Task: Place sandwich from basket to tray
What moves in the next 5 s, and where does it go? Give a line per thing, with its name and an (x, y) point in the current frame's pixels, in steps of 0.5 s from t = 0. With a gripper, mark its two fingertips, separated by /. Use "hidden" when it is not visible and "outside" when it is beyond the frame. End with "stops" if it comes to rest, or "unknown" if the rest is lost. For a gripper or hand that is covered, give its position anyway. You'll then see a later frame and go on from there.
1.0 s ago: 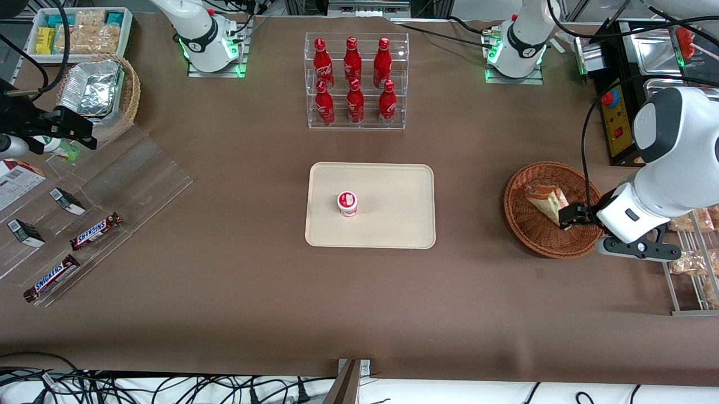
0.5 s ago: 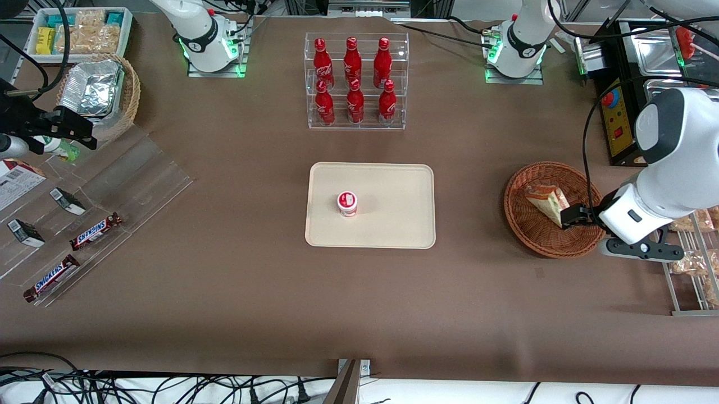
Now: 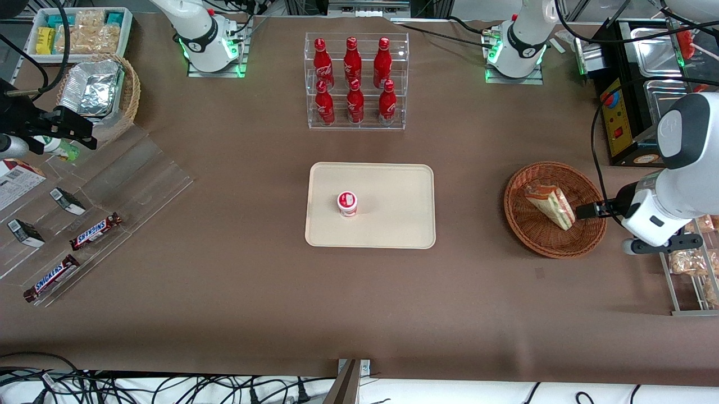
wedge sandwich: (552, 205) (552, 205) (552, 205) (552, 205) (552, 205) (552, 205) (552, 206) (548, 210) (482, 200) (430, 197) (406, 200)
gripper: (579, 215)/(617, 210) (565, 225)/(594, 205) (549, 217)/(573, 198) (549, 210)/(571, 190) (545, 209)/(565, 188) (547, 204)/(559, 192) (550, 202)/(557, 195) (546, 200)/(556, 195) (477, 184)/(489, 182) (417, 175)/(429, 176) (398, 183)/(409, 183)

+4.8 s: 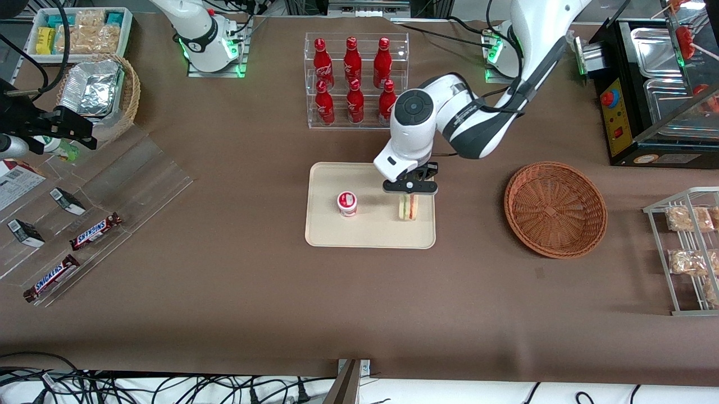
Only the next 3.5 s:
gripper: (403, 182)/(414, 182) (396, 188)/(407, 188) (394, 191)/(406, 191) (390, 191)/(410, 191) (380, 201)/(413, 199) (425, 208)/(462, 196) (475, 223)/(513, 212) (541, 230)/(579, 226)

